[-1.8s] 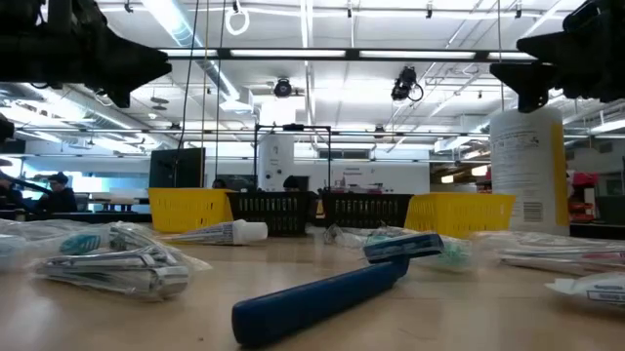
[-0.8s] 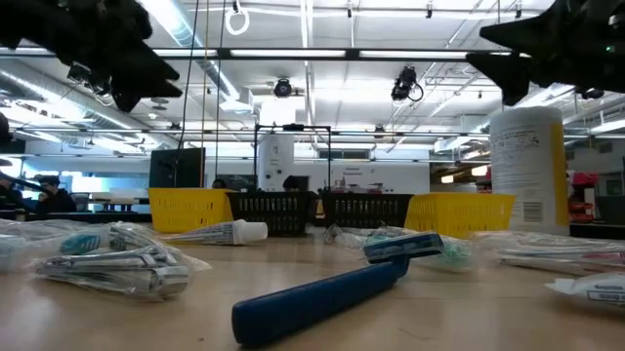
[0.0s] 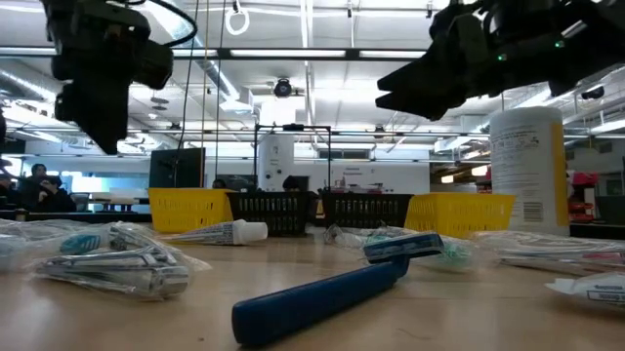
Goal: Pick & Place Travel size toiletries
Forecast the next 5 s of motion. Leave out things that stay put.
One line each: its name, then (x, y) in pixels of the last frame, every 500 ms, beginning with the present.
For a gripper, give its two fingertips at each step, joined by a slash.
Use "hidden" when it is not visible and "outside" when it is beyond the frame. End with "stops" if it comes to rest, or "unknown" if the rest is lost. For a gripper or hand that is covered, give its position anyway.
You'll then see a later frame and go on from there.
white toothpaste tube: hidden hidden hidden hidden (61, 221) (140, 151) hidden hidden hidden hidden hidden
robot's left gripper: (110, 155)/(119, 140) outside outside/(16, 219) outside/(3, 250) (12, 239)/(21, 239) (128, 154)/(138, 150) (198, 156)/(206, 154) (189, 201)/(194, 202) (188, 212)/(196, 213) (206, 174)/(213, 173) (176, 134)/(186, 122)
robot's right gripper: (377, 87)/(375, 103) (370, 112)/(371, 131) (370, 113)/(371, 130) (370, 114)/(372, 133) (371, 117)/(372, 133) (372, 121)/(373, 135) (372, 122)/(374, 137) (374, 129)/(376, 142) (374, 130)/(376, 142) (374, 128)/(376, 143) (375, 131)/(378, 148)

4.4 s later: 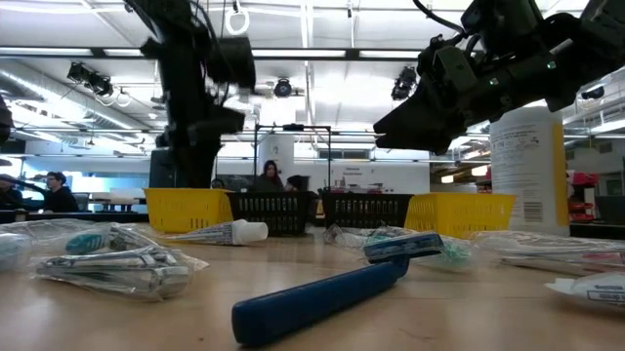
blue disposable razor: hidden hidden hidden hidden hidden hidden (14, 224) (121, 161) (262, 151) (266, 156) (275, 161)
robot's left gripper: (199, 189)/(207, 190) (189, 136)/(198, 126) (131, 120)/(144, 104) outside/(10, 116) outside outside outside (143, 162)/(149, 158) (265, 153)/(269, 150) (269, 155)/(273, 153) (279, 165)/(283, 163)
robot's right gripper: (374, 129)/(376, 143) (375, 130)/(378, 147) (375, 132)/(378, 148) (376, 134)/(377, 145) (368, 130)/(372, 139) (367, 133)/(372, 141) (367, 133)/(372, 140) (367, 132)/(372, 142) (378, 159)/(385, 171) (376, 154)/(381, 164) (372, 144)/(378, 157)

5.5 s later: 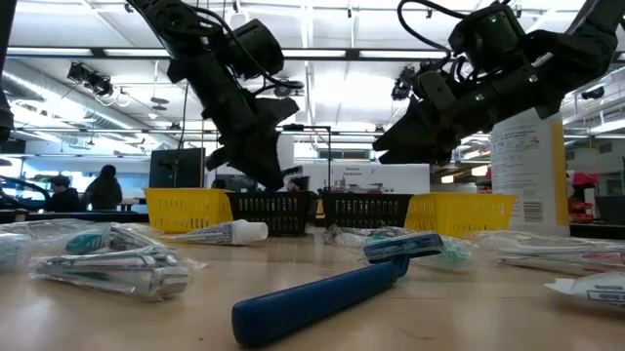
plastic-wrapped green toothbrush: (400, 247) (400, 247) (400, 247) (400, 247) (400, 247) (400, 247) (400, 247) (400, 247) (400, 247) (402, 242) (379, 170)
robot's left gripper: (274, 190)/(278, 188) (271, 191)/(276, 189) (271, 179)/(278, 175) (228, 114)/(233, 109) (206, 119)/(205, 109) (200, 113)/(196, 102) (209, 103)/(207, 92) stops
robot's right gripper: (373, 147)/(379, 160) (374, 148)/(380, 160) (374, 148)/(379, 160) (375, 142)/(380, 158) (379, 124)/(381, 144) (387, 75)/(382, 106) (364, 78)/(365, 119) (372, 189)/(386, 209) (361, 237)/(380, 247) (367, 248)/(373, 251) (342, 180)/(344, 183)

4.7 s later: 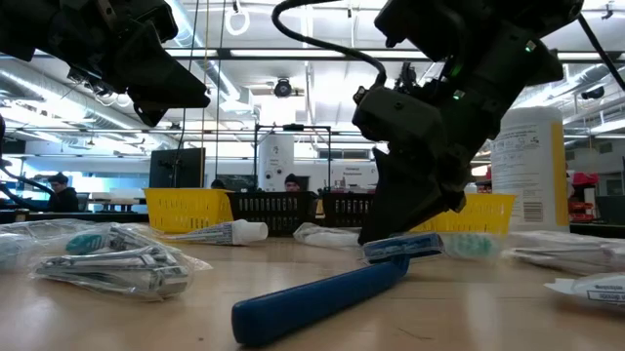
plastic-wrapped green toothbrush: (398, 242) (369, 134) (361, 135) (353, 185) hidden hidden hidden hidden hidden hidden hidden
blue disposable razor: (334, 291) (334, 291) (334, 291) (334, 291) (334, 291) (334, 291) (334, 291) (334, 291) (334, 291) (336, 271) (336, 243)
robot's left gripper: (208, 102)/(205, 91) (208, 102)/(205, 91) (208, 102)/(205, 91) (208, 102)/(205, 91) (208, 102)/(205, 91) (208, 102)/(205, 91) (211, 101)/(208, 90) (213, 95)/(210, 83) stops
robot's right gripper: (365, 247)/(368, 249) (331, 125)/(333, 128) (344, 133)/(346, 134) (340, 180)/(343, 181) (335, 185)/(348, 185) (318, 116)/(331, 122) outside/(311, 28) (367, 71)/(311, 120) (368, 307)/(313, 283) (338, 300)/(324, 292) (304, 201)/(299, 200)

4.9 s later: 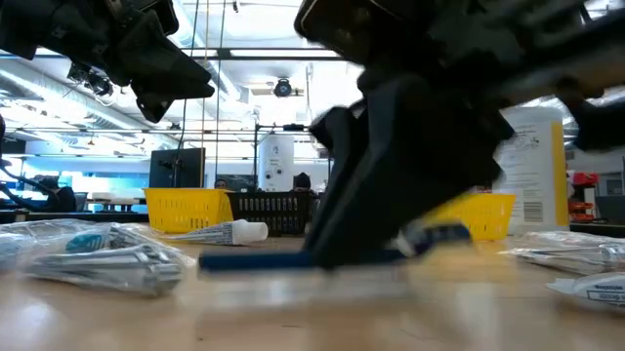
blue disposable razor: (338, 254) (326, 199) (315, 143) (302, 155) hidden hidden hidden hidden hidden hidden hidden
robot's left gripper: (213, 91)/(210, 79) (213, 91)/(210, 79) (215, 93)/(214, 80) (227, 76)/(229, 65) (227, 76)/(228, 65) (227, 76)/(229, 65) (226, 77)/(227, 65) stops
robot's right gripper: (318, 253)/(311, 250) (286, 91)/(287, 94) (292, 112)/(296, 112) (278, 154)/(283, 156) (279, 183)/(285, 185) (272, 182)/(287, 187) (259, 130)/(277, 134) (336, 125)/(350, 139) (504, 160)/(508, 172) outside outside

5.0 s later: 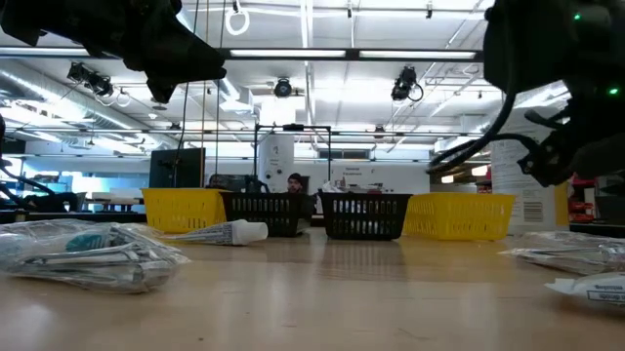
robot's left gripper: (225, 73)/(224, 62) (225, 73)/(224, 62) (225, 73)/(224, 62) (225, 73)/(224, 62) (225, 73)/(224, 62) (225, 73)/(224, 62) (223, 71)/(221, 58) (220, 73)/(214, 60) (259, 114)/(247, 98) (258, 209)/(244, 207) (230, 233)/(213, 233)
robot's right gripper: outside outside (474, 152)/(480, 154) (442, 186)/(448, 187) (443, 212)/(449, 214) (405, 183)/(414, 189) (357, 88)/(359, 101) (363, 76)/(362, 94) stops

